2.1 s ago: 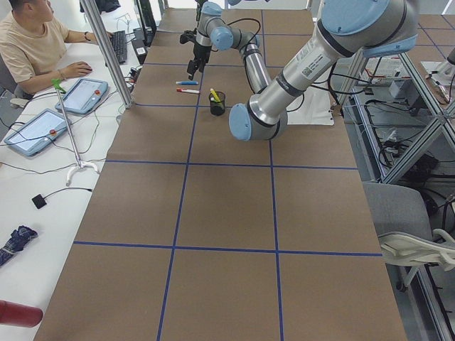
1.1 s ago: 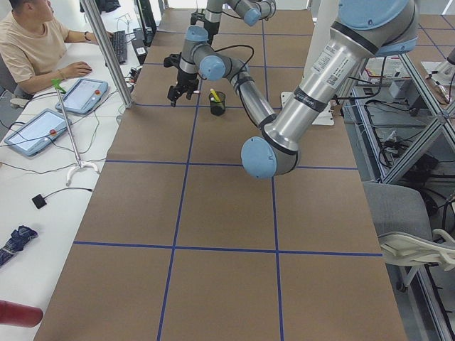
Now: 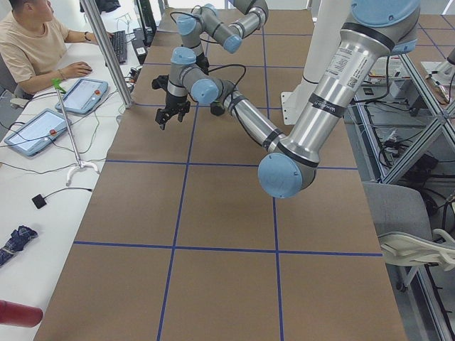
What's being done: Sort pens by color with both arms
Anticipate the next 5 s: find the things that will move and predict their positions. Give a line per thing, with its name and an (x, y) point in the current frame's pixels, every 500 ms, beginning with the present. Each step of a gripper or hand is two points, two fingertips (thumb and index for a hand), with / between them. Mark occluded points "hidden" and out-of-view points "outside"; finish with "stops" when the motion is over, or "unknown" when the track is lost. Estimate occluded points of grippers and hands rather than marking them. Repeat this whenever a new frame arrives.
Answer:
hand on the right: (108, 39)/(114, 36) (108, 39)/(114, 36) (108, 39)/(114, 36) (108, 39)/(114, 36) (108, 39)/(114, 36) (108, 39)/(114, 36) (108, 39)/(114, 36) (94, 37)/(98, 36) (68, 34)/(67, 36) (42, 30)/(36, 37) (31, 28)/(23, 36)
robot's left gripper: (163, 129)/(179, 122) (157, 134)/(174, 127) (156, 135)/(174, 128) (157, 137)/(175, 130) stops
robot's right gripper: (202, 90)/(207, 79) (205, 98)/(210, 87) (205, 103)/(209, 97) (207, 105)/(210, 98) (211, 102)/(214, 94) (211, 102)/(213, 95) (212, 101)/(213, 96) (213, 102)/(214, 97) (214, 102)/(215, 98) (212, 99)/(213, 97) (208, 91)/(209, 88)

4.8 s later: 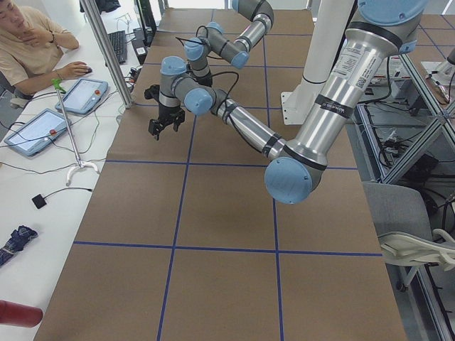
hand on the right: (28, 28)/(19, 37) (35, 28)/(28, 34) (40, 27)/(32, 32) stops
robot's left gripper: (157, 139)/(175, 131) (157, 139)/(175, 131) (157, 138)/(175, 130) (158, 140)/(175, 131) (162, 145)/(178, 135) (166, 149)/(181, 139) (166, 149)/(181, 139) (166, 147)/(181, 136) (172, 137)/(183, 124) (179, 117)/(190, 105) (188, 99)/(198, 88)
robot's right gripper: (210, 97)/(211, 94) (205, 84)/(206, 82) (197, 73)/(198, 71) (184, 70)/(185, 68) (175, 76)/(176, 73) (177, 87)/(178, 85) (180, 90)/(181, 87) (178, 89)/(181, 78) (173, 73)/(177, 62) (173, 54)/(176, 44) (178, 38)/(179, 29)

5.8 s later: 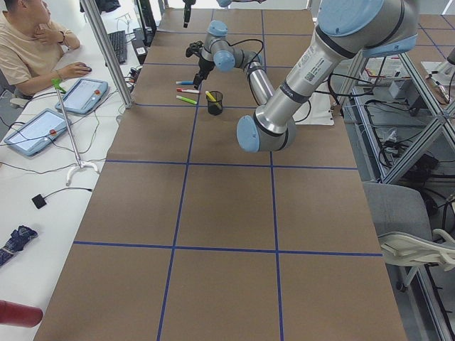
yellow marker pen: (213, 99) (213, 99) (213, 99) (213, 99) (213, 99) (213, 99) (213, 98) (214, 95) (214, 92) (212, 83) (210, 72)
robot's left gripper: (196, 88)/(204, 80) (200, 92)/(206, 85) (204, 92)/(209, 86) (205, 94)/(210, 88) (205, 95)/(209, 90) (204, 97)/(208, 92) (204, 97)/(207, 93) (205, 95)/(207, 93) (206, 87)/(208, 85) (206, 72)/(208, 70) (201, 57)/(203, 55)

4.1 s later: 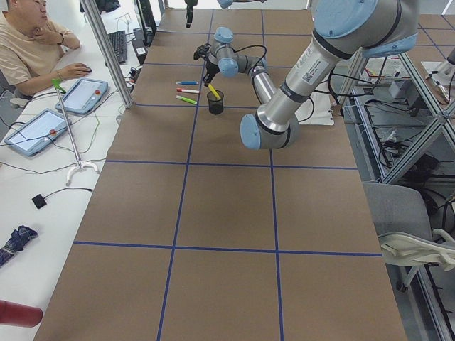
yellow marker pen: (214, 92) (212, 81) (209, 70) (199, 64) (180, 62) (161, 74) (157, 81) (160, 85) (164, 89) (164, 102) (163, 117)
robot's left gripper: (206, 86)/(208, 84) (206, 70)/(208, 67) (199, 56)/(200, 53) (182, 53)/(184, 51) (167, 52)/(169, 50) (152, 62)/(155, 60) (151, 74)/(153, 72) (161, 77)/(163, 76) (160, 79)/(163, 77) (157, 87)/(167, 80) (159, 84)/(171, 76)

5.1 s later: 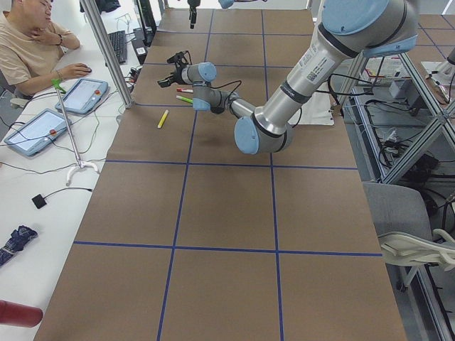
robot's left gripper: (159, 83)/(171, 75) (165, 82)/(177, 75) (167, 94)/(179, 86) (154, 112)/(170, 104) (143, 139)/(158, 126) (157, 188)/(170, 170) (173, 219)/(181, 198) (183, 227)/(186, 203) (187, 238)/(188, 213) (192, 243)/(193, 217) (190, 243)/(192, 218)
robot's right gripper: (192, 30)/(191, 22) (191, 26)/(190, 18) (192, 18)/(190, 11) (198, 7)/(195, 1) (209, 3)/outside (224, 4)/outside (229, 6)/outside (229, 7)/(228, 1) (225, 8)/(224, 2) stops

